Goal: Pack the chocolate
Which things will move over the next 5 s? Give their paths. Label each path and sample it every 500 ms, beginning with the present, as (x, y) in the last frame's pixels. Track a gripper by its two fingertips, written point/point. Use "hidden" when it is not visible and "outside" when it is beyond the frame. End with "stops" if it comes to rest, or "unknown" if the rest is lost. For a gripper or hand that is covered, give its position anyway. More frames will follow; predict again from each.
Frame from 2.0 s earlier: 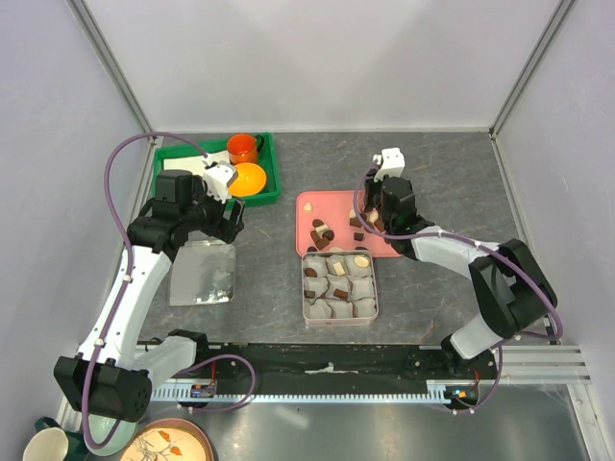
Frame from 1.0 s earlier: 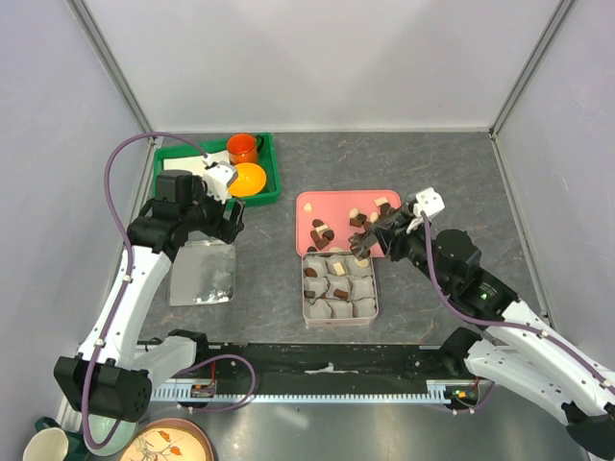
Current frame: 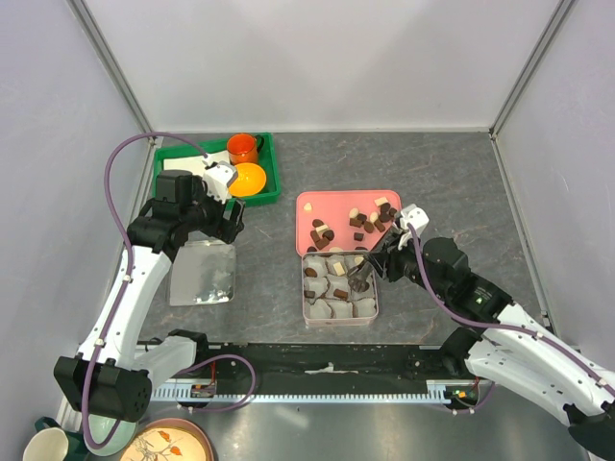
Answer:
metal tongs: (378, 257) (376, 257) (373, 231) (365, 204) (358, 194) (358, 198) (359, 201) (361, 202) (354, 193) (337, 251) (329, 274)
brown rectangular chocolate: (356, 222) (356, 222) (356, 222) (356, 222) (355, 222) (354, 221) (354, 221) (353, 219) (331, 215) (315, 277) (314, 305)
robot's right gripper: (365, 254)/(372, 250) (363, 255)/(373, 249) (364, 233)/(369, 229) (353, 179)/(358, 177) (348, 182)/(361, 177) (350, 186)/(362, 181) (353, 191)/(364, 188) (356, 195)/(362, 193) (344, 189)/(350, 185) (327, 254)/(331, 249) (318, 282)/(322, 277)

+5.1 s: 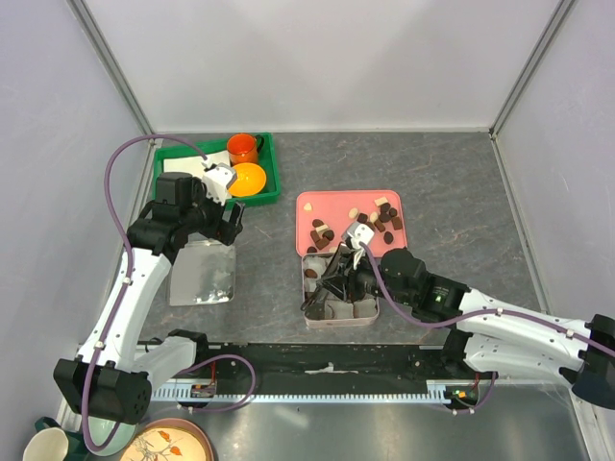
metal tongs: (328, 278) (328, 278) (328, 248) (317, 200) (310, 186) (307, 189) (312, 189) (334, 194) (345, 249) (346, 267) (345, 272)
small white chocolate: (307, 206) (307, 206) (307, 206) (307, 206) (307, 206) (305, 207) (308, 207) (323, 215) (337, 277) (341, 297) (342, 308)
robot's right gripper: (317, 281)/(321, 276) (315, 280)/(322, 272) (316, 249)/(322, 242) (314, 186)/(318, 184) (304, 178)/(315, 172) (303, 183)/(314, 177) (308, 180)/(315, 176) (327, 194)/(333, 189) (336, 251)/(342, 245) (337, 269)/(342, 263) (335, 277)/(342, 268)

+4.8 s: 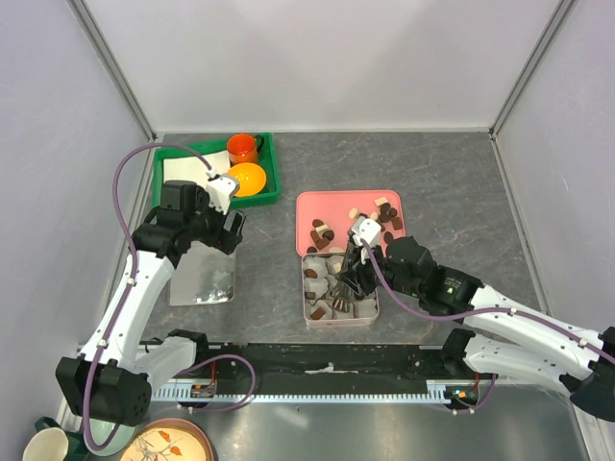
metal tongs: (346, 273) (344, 271) (331, 224) (323, 202) (318, 198) (317, 204) (321, 202) (327, 192) (357, 213) (374, 255) (371, 276)
brown oval chocolate: (317, 223) (317, 223) (317, 223) (317, 223) (317, 223) (317, 224) (319, 222) (322, 212) (346, 238) (364, 284) (363, 305)
robot's right gripper: (336, 274)/(341, 268) (333, 273)/(341, 262) (327, 229)/(330, 226) (322, 184)/(327, 181) (312, 187)/(325, 180) (314, 196)/(327, 189) (316, 195)/(323, 192) (319, 184)/(326, 180) (350, 198)/(357, 194) (368, 256)/(375, 251) (360, 272)/(368, 266)

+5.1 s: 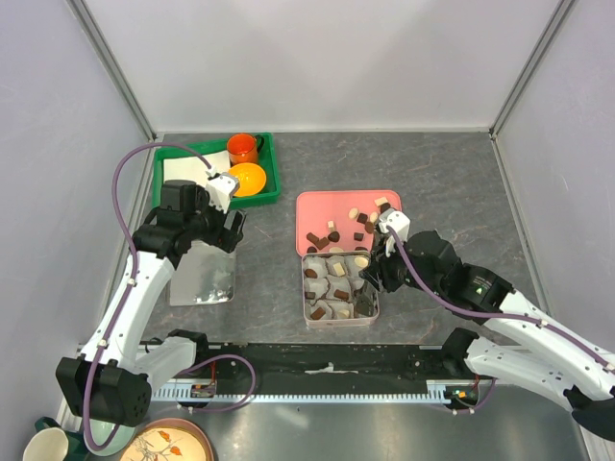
metal tongs: (371, 277) (371, 277) (407, 219) (420, 225) (431, 231) (438, 231) stops
pink tin lid with rabbit picture: (203, 273) (203, 273) (203, 273) (203, 273) (203, 273) (203, 273) (203, 273) (201, 273) (199, 266) (215, 254) (245, 237)
robot's left gripper: (214, 219)/(242, 235) (214, 219)/(242, 235) (215, 219)/(242, 235) (215, 219)/(242, 235) (211, 230)/(238, 245) (207, 239)/(235, 252) (215, 243)/(241, 258) (225, 258)/(238, 266) (233, 263)/(236, 265) (235, 251)/(235, 251) (243, 252)/(243, 252)
robot's right gripper: (360, 272)/(368, 266) (361, 271)/(368, 265) (402, 212)/(406, 211) (423, 213)/(426, 213) (424, 223)/(434, 222) (425, 220)/(455, 218) (419, 177)/(451, 182) (403, 190)/(432, 191) (401, 187)/(429, 188) (389, 190)/(416, 187) (349, 229)/(369, 199)

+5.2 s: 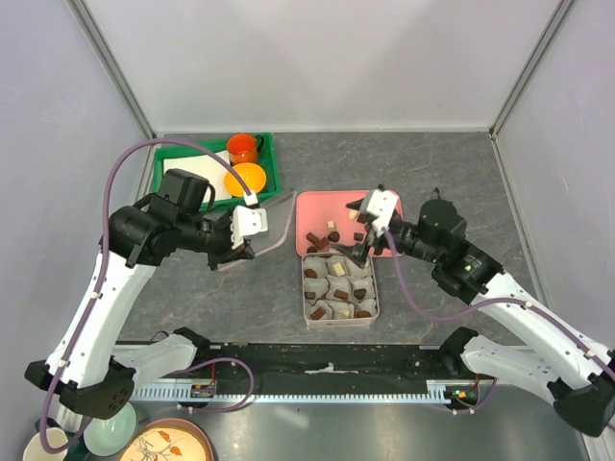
pink tin lid with rabbit picture: (255, 231) (298, 256) (304, 258) (300, 271) (291, 266) (326, 273) (335, 277) (342, 281) (333, 287) stops
square tin with paper cups: (340, 288) (340, 288) (340, 288) (340, 288) (340, 288) (340, 288) (346, 289) (353, 289) (360, 289) stops
dark heart-shaped chocolate: (359, 293) (359, 293) hidden hidden (359, 293) (359, 293) hidden hidden (380, 295) stops
brown oval chocolate: (363, 313) (363, 313) (363, 313) (363, 313) (363, 313) (363, 313) (369, 315) (376, 316) (382, 316) stops
robot's left gripper: (255, 255)/(255, 255) (272, 281)/(272, 281) (273, 283)/(273, 283) (269, 280)/(269, 280) (238, 185)/(260, 224) (213, 199)/(243, 226) (225, 219)/(251, 247) (230, 225)/(254, 254) (233, 231)/(256, 260) (242, 258)/(256, 284) (266, 259)/(277, 285)
robot's right gripper: (331, 243)/(346, 206) (313, 268)/(319, 227) (312, 282)/(313, 243) (308, 278)/(308, 275) (318, 254)/(319, 251) (341, 265)/(342, 266) (354, 272)/(355, 273) (361, 272)/(365, 273) (364, 270)/(389, 275) (404, 254)/(420, 257) (407, 288)/(419, 292)

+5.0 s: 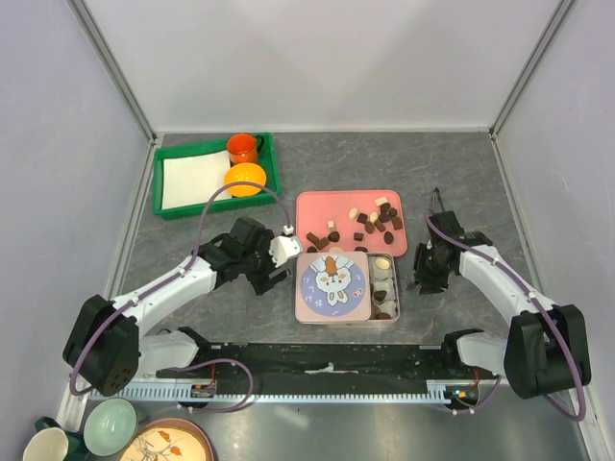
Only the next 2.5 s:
square tin with paper cups: (360, 289) (360, 289) (348, 290) (337, 290) (326, 291) (326, 291)
robot's left gripper: (265, 258)/(276, 284) (276, 263)/(285, 288) (283, 267)/(290, 293) (279, 267)/(287, 293) (278, 239)/(290, 268) (246, 217)/(268, 241)
robot's right gripper: (408, 288)/(420, 292) (396, 283)/(407, 288) (377, 287)/(388, 291) (363, 287)/(375, 291) (372, 264)/(404, 269) (371, 213)/(404, 213)

